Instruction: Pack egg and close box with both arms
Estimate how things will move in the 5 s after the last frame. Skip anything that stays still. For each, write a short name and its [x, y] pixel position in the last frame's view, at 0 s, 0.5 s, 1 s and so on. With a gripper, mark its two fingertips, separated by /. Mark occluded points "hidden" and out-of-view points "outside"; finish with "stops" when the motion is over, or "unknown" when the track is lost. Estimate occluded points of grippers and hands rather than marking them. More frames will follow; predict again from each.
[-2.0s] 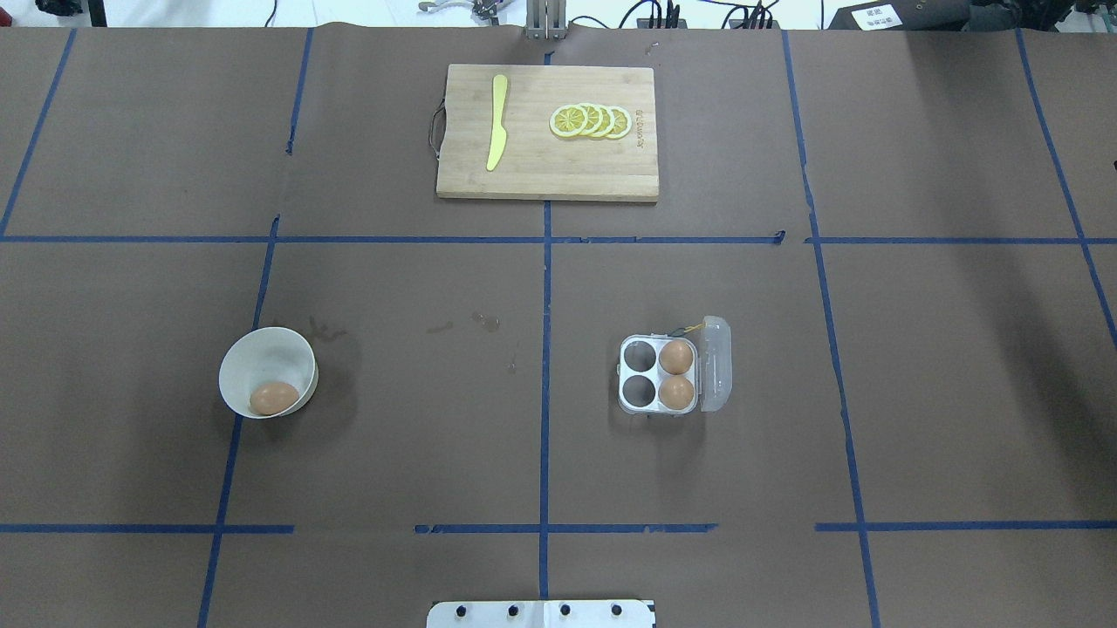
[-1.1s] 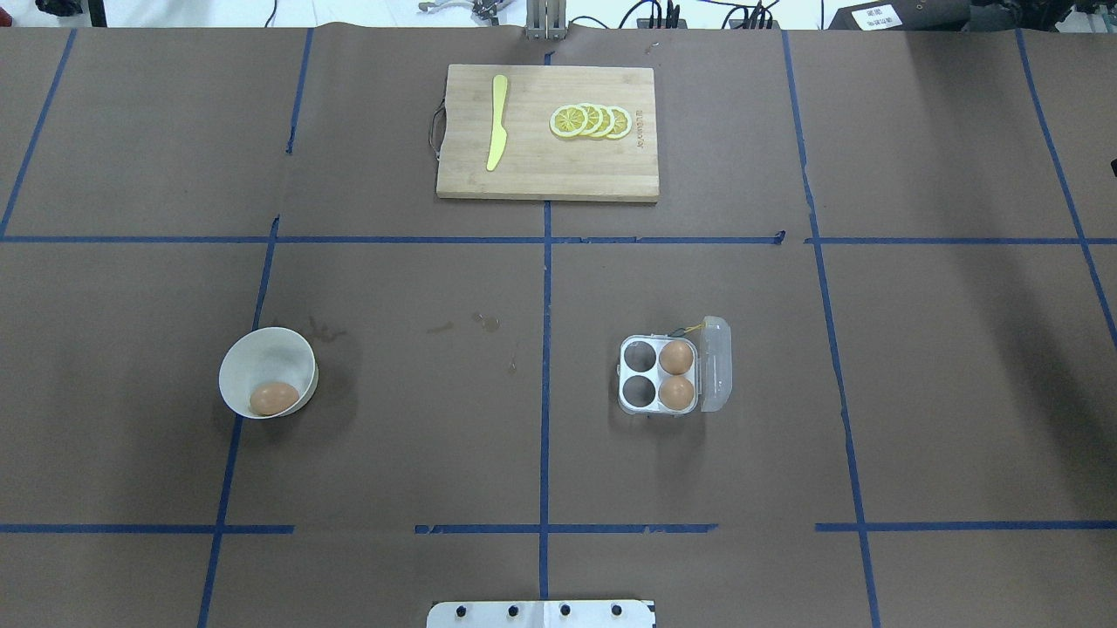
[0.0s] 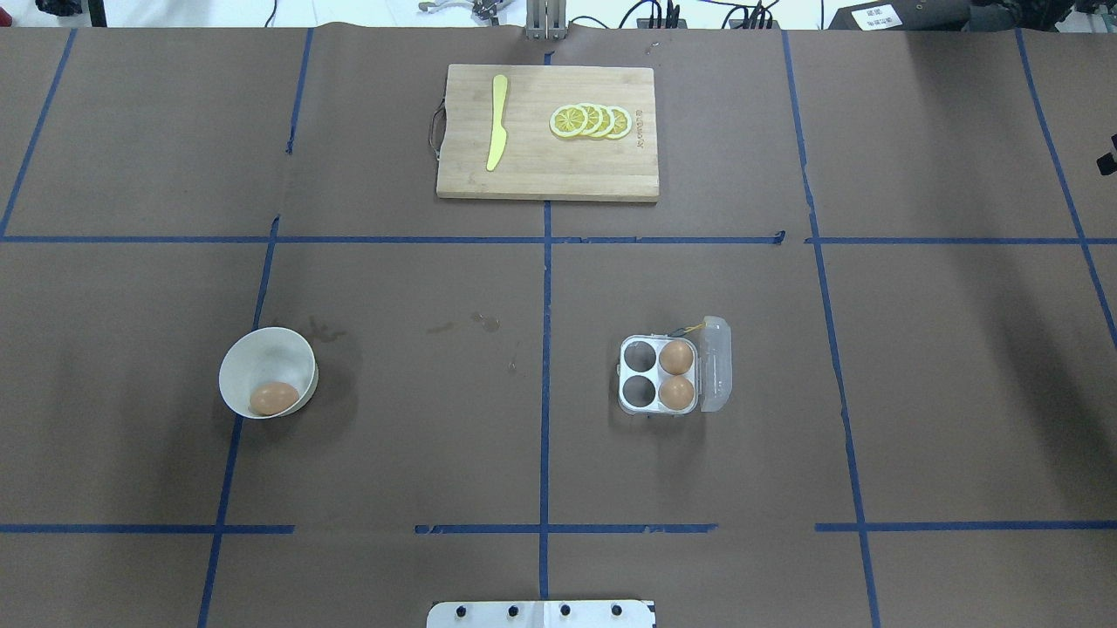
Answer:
robot's left gripper: outside outside outside/[10, 225] [92, 238]/[136, 272] [176, 277]/[205, 321] [202, 306]/[216, 350] [227, 335]/[237, 377] [249, 348]/[258, 387] [253, 357]/[261, 394] [261, 365]/[269, 400] [263, 366]/[270, 398]
robot's right gripper: [1104, 169]/outside [1101, 177]/outside [1095, 177]/outside [1081, 183]/outside [1076, 186]/outside [1073, 189]/outside [1071, 191]/outside [1070, 193]/outside stops

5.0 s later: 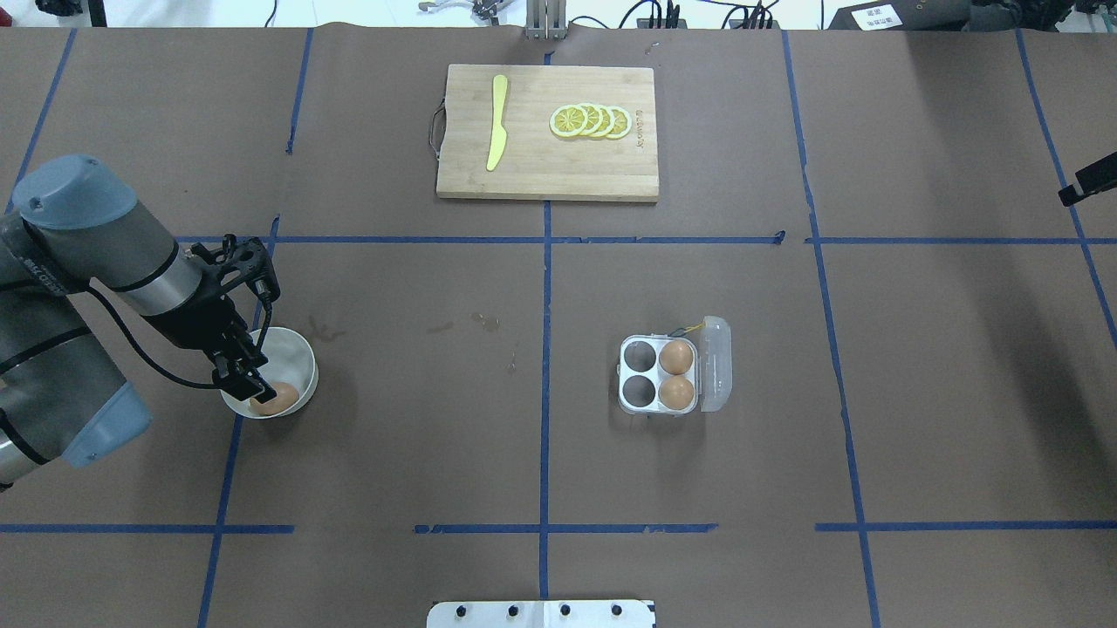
brown egg: [272, 398] [274, 397] [275, 396] [274, 397] [271, 398] [269, 390] [248, 347] [355, 339] [462, 331] [553, 324] hidden
robot's left gripper: [263, 366]/[270, 398] [263, 367]/[270, 398] [266, 374]/[274, 406] [268, 380]/[275, 412] [270, 386]/[277, 416] [272, 387]/[277, 412] [248, 343]/[256, 367] [293, 284]/[309, 305] [418, 286]/[442, 304] [553, 318]/[584, 330] [608, 348]/[640, 363]

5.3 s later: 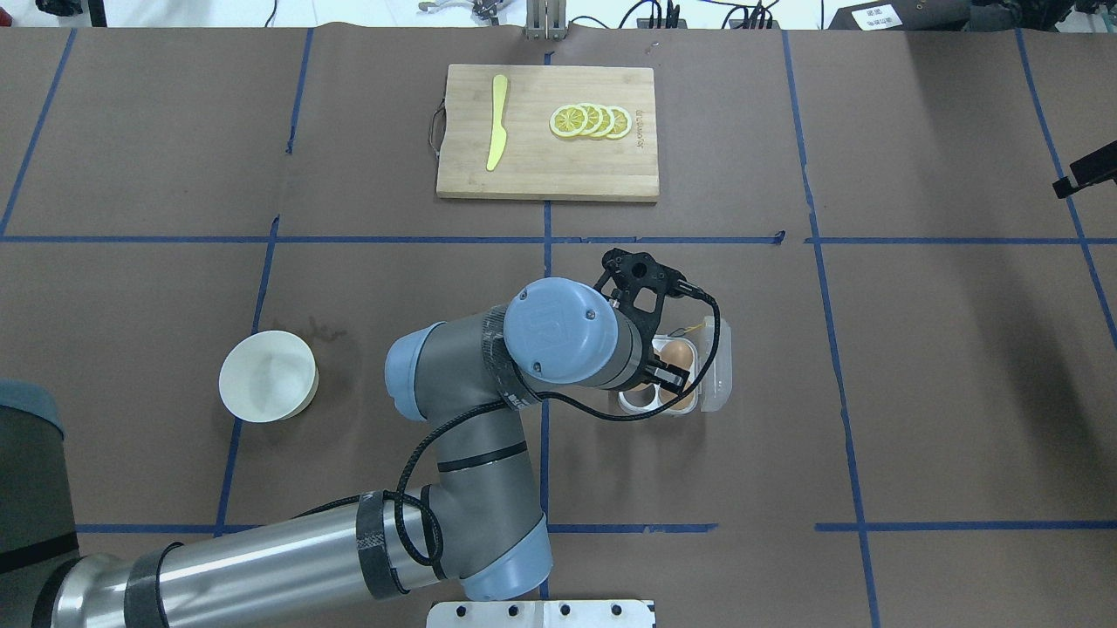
robot's left gripper: [626, 359]/[658, 373] [634, 364]/[666, 379] [633, 367]/[665, 382] [634, 376]/[666, 392] [632, 378]/[667, 395] [620, 361]/[678, 388] [560, 297]/[616, 321] [413, 227]/[463, 256] [291, 179]/[338, 211] [244, 159]/[291, 193] [242, 157]/[289, 191]
robot's right gripper: [1061, 191]/[1115, 182] [1061, 191]/[1115, 181] [1061, 191]/[1115, 181] [1061, 191]/[1115, 182] [1061, 191]/[1115, 182] [1059, 191]/[1114, 182] [1054, 189]/[1110, 183] [987, 209]/[1045, 212] [883, 269]/[918, 273] [800, 316]/[800, 316] [680, 346]/[680, 346]

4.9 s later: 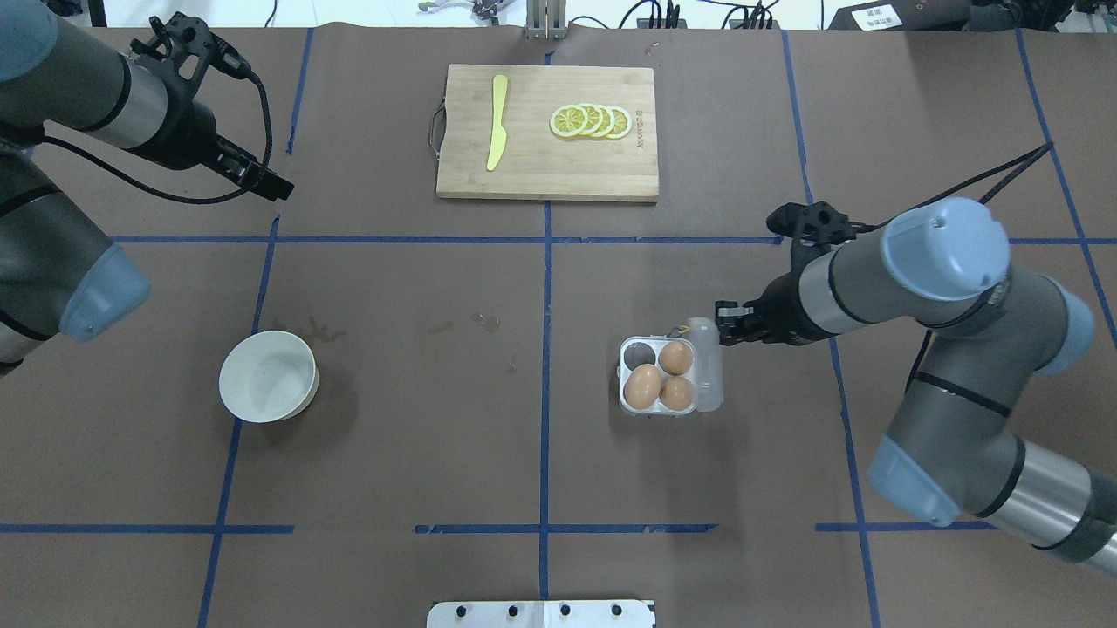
robot's left gripper: [242, 158]/[289, 192] [241, 155]/[287, 189] [203, 143]/[254, 178] [21, 100]/[76, 145] outside outside outside outside outside outside outside
robot's right gripper: [726, 338]/[726, 338] [608, 344]/[608, 344] [665, 286]/[673, 289] [825, 231]/[879, 242] [1040, 171]/[1108, 173] outside outside outside outside outside outside

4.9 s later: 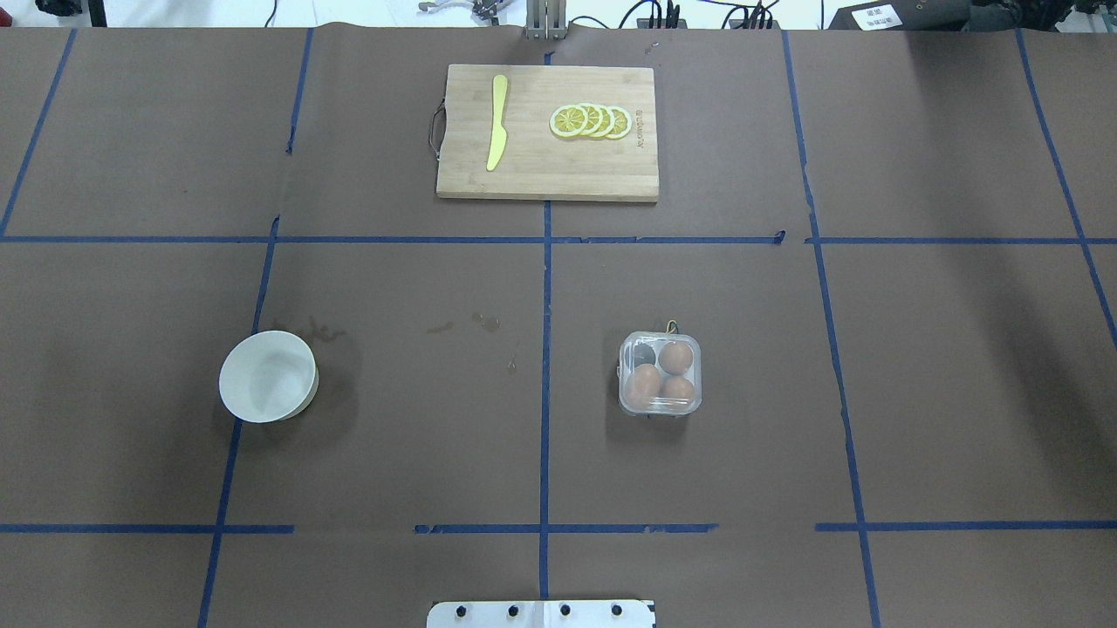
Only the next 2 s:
robot's right gripper: outside outside outside [1112, 199]/outside [1107, 199]/outside

